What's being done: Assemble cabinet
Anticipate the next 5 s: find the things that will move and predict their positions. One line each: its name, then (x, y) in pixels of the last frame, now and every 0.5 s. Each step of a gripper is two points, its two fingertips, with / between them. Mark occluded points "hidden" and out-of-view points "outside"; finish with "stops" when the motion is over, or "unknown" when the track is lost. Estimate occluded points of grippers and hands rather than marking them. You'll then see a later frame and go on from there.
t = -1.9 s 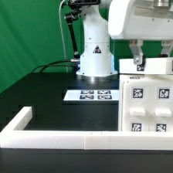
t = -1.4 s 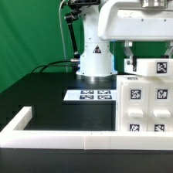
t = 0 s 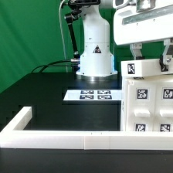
gripper: (142, 65)/(163, 64) (146, 65)/(156, 65) (153, 65)/(149, 66) (157, 64)/(146, 67) (159, 62)/(147, 64) (164, 52)/(152, 52) (159, 52)/(165, 49) (151, 52)/outside (144, 53)/outside (140, 56)/outside (141, 58)/outside

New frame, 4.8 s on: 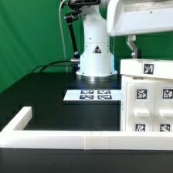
white cabinet top: (149, 69) (149, 69) (149, 69) (150, 69) (152, 69) (153, 69) (153, 70) (151, 70) (151, 70) (152, 70) (153, 71)
gripper: (142, 58)/outside (144, 59)/outside (147, 62)/(167, 59) (146, 69)/(164, 66) (145, 68)/(162, 66) (142, 68)/(165, 67) (141, 67)/(169, 68) (141, 67)/(168, 69) (145, 67)/(166, 69) (148, 67)/(162, 70) (154, 68)/(152, 71)

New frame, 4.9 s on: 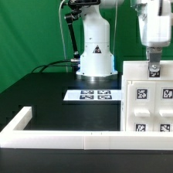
gripper: (152, 68)/(154, 71) (158, 67)/(152, 70) (158, 66)/(151, 70) (161, 53)/(156, 54) (157, 57)/(169, 58) (150, 56)/outside (145, 57)/outside (141, 58)/outside (148, 58)/outside (146, 64)/(168, 61) (143, 70)/(166, 67)

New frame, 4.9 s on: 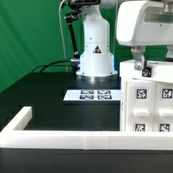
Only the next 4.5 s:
white cabinet body with doors: (151, 108) (151, 108) (150, 108) (150, 108) (151, 108) (151, 108) (150, 107) (148, 107) (147, 107) (146, 107)
gripper: (143, 70)/(166, 67) (145, 69)/(163, 67) (139, 68)/(165, 68) (138, 67)/(166, 69) (141, 66)/(165, 70) (143, 66)/(161, 70) (149, 65)/(154, 70) (151, 65)/(147, 70) (151, 65)/(147, 70) (157, 52)/(154, 57)

